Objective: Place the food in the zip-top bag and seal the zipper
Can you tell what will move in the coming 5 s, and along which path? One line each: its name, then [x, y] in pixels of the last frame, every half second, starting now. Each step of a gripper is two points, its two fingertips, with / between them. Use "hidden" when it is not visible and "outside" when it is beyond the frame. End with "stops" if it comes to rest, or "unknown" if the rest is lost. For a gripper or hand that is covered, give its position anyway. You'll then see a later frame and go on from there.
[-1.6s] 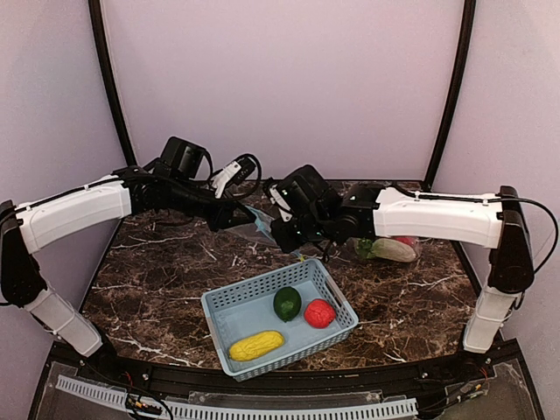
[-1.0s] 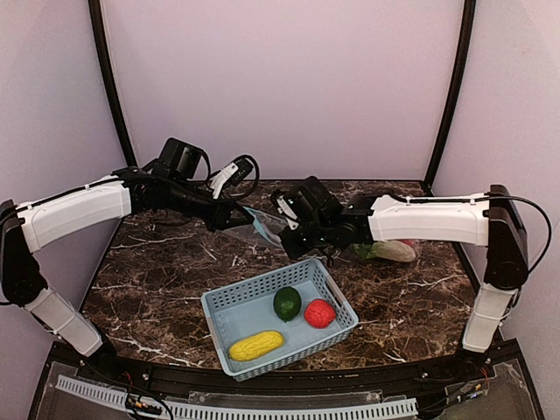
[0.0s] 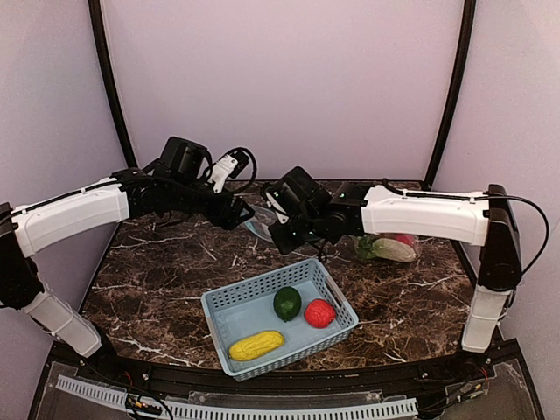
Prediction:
clear zip-top bag with blue zipper: [268, 228] [263, 228] [259, 229] [255, 229] [252, 231] [252, 232] [252, 232] [252, 232] [253, 228] [259, 229] [260, 231]
green avocado: [287, 304] [287, 304] [287, 304] [287, 304] [287, 304] [286, 304] [286, 304] [284, 292] [264, 238] [255, 219] [257, 224]
robot's left gripper: [232, 197]/[253, 213] [236, 203]/[245, 211] [240, 213]/[241, 214] [233, 218]/[234, 218] [229, 222]/[230, 223] [229, 223]/[229, 224] [229, 223]/[229, 223] [229, 222]/[229, 223] [233, 214]/[233, 214] [241, 220]/[242, 220] [243, 223]/[243, 223]
robot's right gripper: [280, 234]/[280, 234] [280, 236]/[280, 236] [280, 233]/[281, 233] [262, 237]/[288, 223] [280, 275]/[308, 265] [276, 302]/[303, 293] [277, 300]/[297, 294] [278, 292]/[297, 285] [259, 233]/[276, 219] [248, 225]/[261, 206] [256, 233]/[266, 212]

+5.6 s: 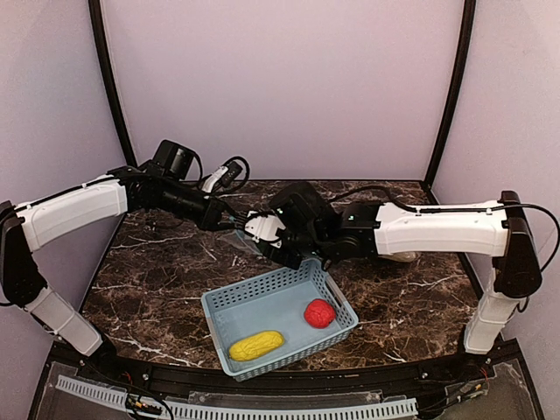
red tomato: [319, 313] [319, 313] [319, 313] [319, 313] [319, 313] [319, 313] [319, 313] [319, 313] [319, 313] [318, 309] [306, 282]
robot's right gripper: [266, 249]/[274, 229] [256, 254]/[277, 220] [249, 224]/[282, 202] [253, 221]/[281, 207] [257, 228]/[281, 216] [263, 232]/[291, 216] [265, 209]/[294, 189] [300, 298]/[323, 277] [311, 321]/[333, 302] [313, 320]/[331, 305] [302, 287]/[319, 274]

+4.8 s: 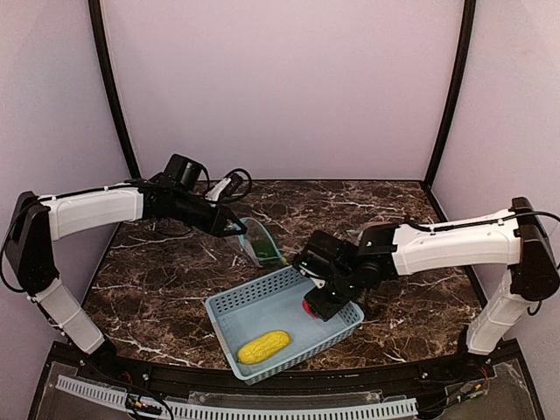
red tomato: [317, 304] [284, 237] [259, 229] [250, 229] [250, 233] stops
robot's left gripper: [244, 230]/[245, 230] [235, 227]/[235, 228] [233, 228]/[234, 228] [234, 231]/[234, 231] stops
robot's right gripper: [312, 310]/[329, 296] [279, 243]/[297, 233] [245, 231]/[260, 222] [247, 233]/[262, 225] [245, 240]/[265, 229] [240, 222]/[270, 206] [254, 219]/[277, 209] [255, 235]/[273, 228] [251, 234]/[269, 228] [246, 238]/[265, 231] [247, 240]/[264, 233]

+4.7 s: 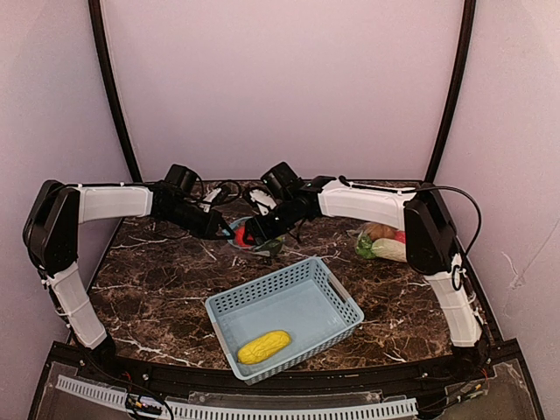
clear zip-top bag with blue zipper: [255, 239] [254, 238] [251, 237] [249, 237] [249, 237] [249, 237] [249, 237] [247, 238] [245, 240] [245, 236] [248, 216]
green avocado: [269, 243] [268, 242] [265, 243] [264, 243] [263, 243] [263, 243] [263, 243] [262, 244] [260, 245] [261, 241] [268, 219]
red tomato: [247, 235] [247, 234] [244, 234] [242, 234] [242, 234] [242, 234] [242, 235] [239, 238] [236, 240] [236, 238] [243, 221]
robot's left gripper: [234, 236]/[234, 236] [235, 233]/[236, 233] [231, 233]/[232, 233] [227, 232]/[228, 232] [227, 232]/[228, 232] [227, 232]/[228, 232] [227, 233]/[228, 233] [222, 234]/[231, 233] [212, 230]/[227, 231] [217, 231]/[218, 232] [217, 210]/[218, 210]
robot's right gripper: [247, 240]/[264, 233] [247, 240]/[264, 233] [250, 240]/[271, 231] [271, 233]/[288, 224] [275, 240]/[286, 233] [275, 247]/[283, 241] [277, 247]/[280, 244] [276, 247]/[276, 247] [274, 248]/[274, 248] [276, 245]/[276, 244] [276, 214]/[276, 213]

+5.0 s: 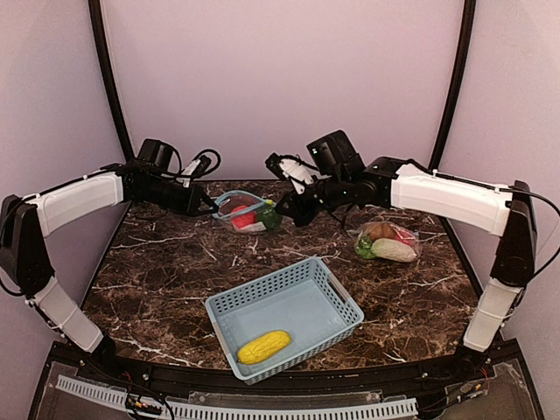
clear zip-top bag with blue zipper: [248, 213] [248, 260] [252, 259] [254, 261] stops
green avocado: [268, 216] [270, 264] [273, 265] [273, 266] [274, 266] [271, 267] [271, 269] [273, 270] [271, 271] [270, 272] [272, 267]
red tomato: [243, 218] [238, 268] [247, 263] [250, 264] [252, 264] [244, 265] stops
robot's left gripper: [216, 209]/[217, 209] [215, 247]/[222, 250] [212, 205]/[222, 225] [264, 234]/[264, 249] [275, 249]/[274, 259] [274, 255]/[274, 258] [275, 253]/[275, 256] [275, 256]/[274, 259] [274, 258]/[274, 260] [273, 259]/[273, 261] [273, 251]/[273, 254]
robot's right gripper: [276, 212]/[276, 211] [285, 257]/[285, 256] [283, 261]/[283, 261] [282, 260]/[282, 260] [282, 260]/[282, 260] [282, 260]/[283, 260] [280, 267]/[285, 255] [278, 256]/[281, 248] [276, 260]/[278, 254] [277, 262]/[277, 262] [280, 251]/[280, 250]

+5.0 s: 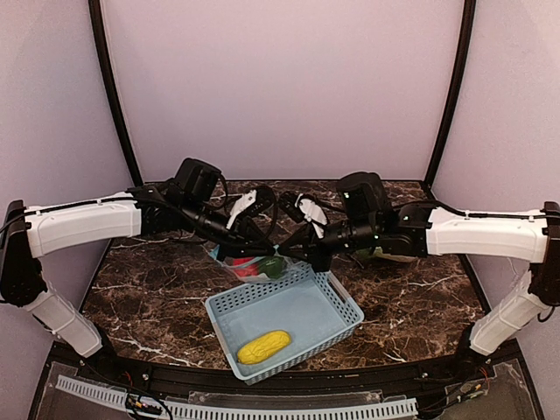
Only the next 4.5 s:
clear zip-top bag with blue zipper: [255, 264] [255, 264] [255, 265] [252, 265] [254, 263] [257, 261] [265, 256] [280, 250] [286, 250] [285, 263]
green avocado: [272, 267] [272, 264] [271, 266] [270, 266] [272, 262] [275, 257] [282, 250] [297, 244] [303, 245] [302, 260]
red tomato: [245, 266] [245, 266] [244, 267] [242, 267] [243, 267] [246, 268] [253, 267] [269, 263] [275, 263] [273, 276]
robot's right gripper: [280, 250]/[281, 249] [283, 247]/[284, 247] [279, 261]/[284, 247] [273, 254]/[275, 250] [276, 247]/[276, 247] [284, 239]/[284, 238] [300, 229]/[301, 229] [320, 220]/[320, 220] [326, 219]/[326, 219] [317, 227]/[327, 212]

